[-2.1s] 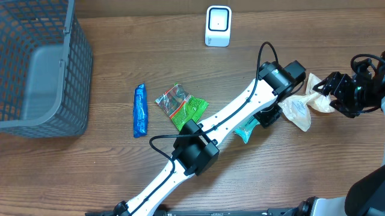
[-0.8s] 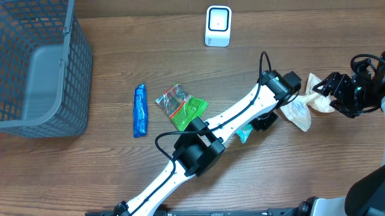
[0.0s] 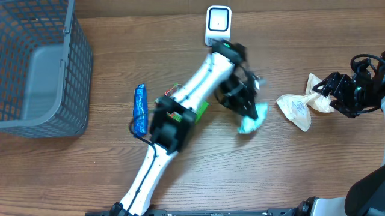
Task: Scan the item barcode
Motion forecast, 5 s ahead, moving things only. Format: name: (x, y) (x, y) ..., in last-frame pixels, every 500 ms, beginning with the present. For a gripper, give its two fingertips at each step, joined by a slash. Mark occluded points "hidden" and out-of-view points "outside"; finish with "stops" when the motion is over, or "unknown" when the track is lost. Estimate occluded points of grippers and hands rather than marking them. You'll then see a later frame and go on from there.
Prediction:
teal packet: (253, 118) (244, 85) (235, 52) (226, 19) (227, 12) (233, 8) (212, 6) (214, 10) (217, 13) stops
robot's left gripper: (254, 115)/(255, 115) (247, 79)/(248, 79) (244, 39)/(244, 39) (225, 12)/(225, 12) (225, 4)/(225, 4) outside outside (218, 11)/(218, 11) (219, 15)/(219, 15) stops

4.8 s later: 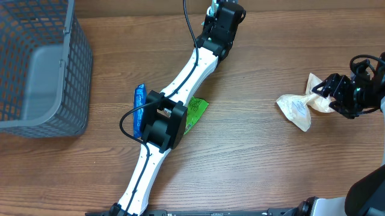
teal packet: (217, 13) (219, 20) (221, 32) (228, 68) (240, 110) (244, 119) (243, 120) (243, 120) (242, 120) (255, 116) (291, 106)
robot's left gripper: (218, 16)/(218, 16) (218, 16)/(218, 16) (222, 35)/(222, 35) (226, 72)/(226, 72) (235, 108)/(240, 110) (217, 94)/(244, 99) (160, 41)/(192, 36) (152, 47)/(183, 41) (150, 47)/(182, 41) stops
robot's right gripper: (313, 91)/(329, 104) (313, 91)/(329, 104) (313, 91)/(329, 104) (312, 90)/(328, 104) (312, 91)/(327, 105) (300, 91)/(315, 102) (249, 94)/(269, 103) (235, 112)/(257, 120) (238, 111)/(252, 115) (255, 119)/(257, 120) (297, 103)/(299, 104)

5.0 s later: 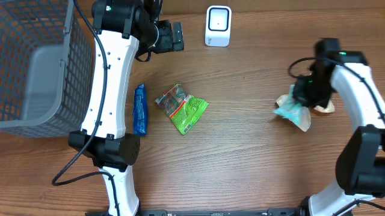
teal packet: (291, 106) (324, 103) (316, 105) (311, 107) stops
white crumpled pouch: (306, 103) (334, 101) (343, 96) (348, 94) stops
green and clear snack bag: (182, 109) (182, 109) (182, 109) (182, 109) (182, 109) (182, 109) (180, 109) (182, 112) (191, 107) (203, 94) (213, 86)
robot's left gripper: (148, 50)/(181, 44) (148, 50)/(180, 45) (147, 51)/(179, 45) (141, 50)/(174, 45) (117, 49)/(149, 40) (109, 53)/(141, 42) (109, 54)/(141, 43) (109, 54)/(141, 44) (112, 60)/(143, 49) stops
robot's right gripper: (297, 103)/(299, 104) (330, 96)/(335, 100) (325, 80)/(337, 88) (255, 71)/(268, 75) (201, 90)/(217, 86) (180, 110)/(195, 103) (177, 110)/(192, 107) (186, 113)/(186, 113) (196, 108)/(196, 108) (214, 94)/(214, 94) (222, 88)/(222, 88)

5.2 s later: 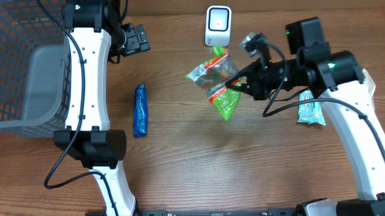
green and clear snack bag: (217, 83) (232, 62) (242, 38) (239, 22) (234, 17) (233, 17) (232, 18) (235, 14) (232, 17) (272, 31) (340, 54)
robot's right gripper: (228, 84)/(228, 84) (243, 71)/(243, 71) (245, 45)/(245, 45) (245, 26)/(245, 26) (238, 22)/(238, 22) (236, 20)/(236, 20) (238, 21)/(238, 21) (241, 17)/(241, 17) (232, 29)/(232, 29) (276, 28)/(276, 28) (348, 64)/(348, 64)

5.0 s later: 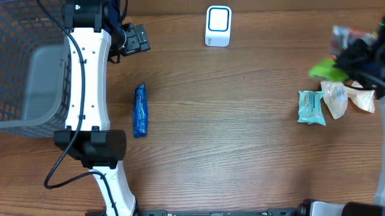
white crumpled pouch: (348, 94) (351, 88) (355, 83) stops
green and clear snack bag: (340, 54) (339, 80) (338, 106) (338, 116) stops
robot's left gripper: (112, 58)/(143, 48) (112, 58)/(143, 48) (112, 58)/(143, 48) (115, 58)/(142, 49) (94, 46)/(125, 34) (103, 65)/(131, 53) (83, 69)/(116, 52) stops
robot's right gripper: (348, 64)/(348, 64) (352, 99)/(352, 99) (339, 104)/(348, 111) (317, 64)/(326, 71) (219, 58)/(232, 61) (184, 73)/(197, 75) (137, 114)/(152, 111) (147, 117)/(149, 117) (133, 117)/(147, 114) (132, 109)/(147, 109) (142, 115)/(145, 115)

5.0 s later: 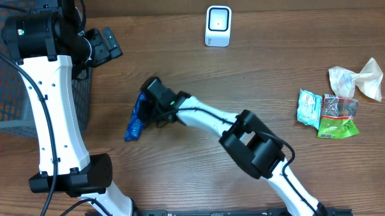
blue wrapped bar: (137, 115) (179, 103) (195, 105) (199, 93) (208, 81) (219, 62) (231, 41) hidden hidden (229, 20) (230, 20)
robot's right gripper: (142, 115)/(145, 115) (183, 101)/(184, 102) (197, 108)/(197, 107) (200, 97)/(200, 96) (211, 84)/(210, 83) (215, 62)/(215, 61) (233, 41)/(234, 41) (237, 30)/(238, 29) (228, 22)/(230, 21) (231, 25)/(232, 24) (233, 25)/(234, 24)

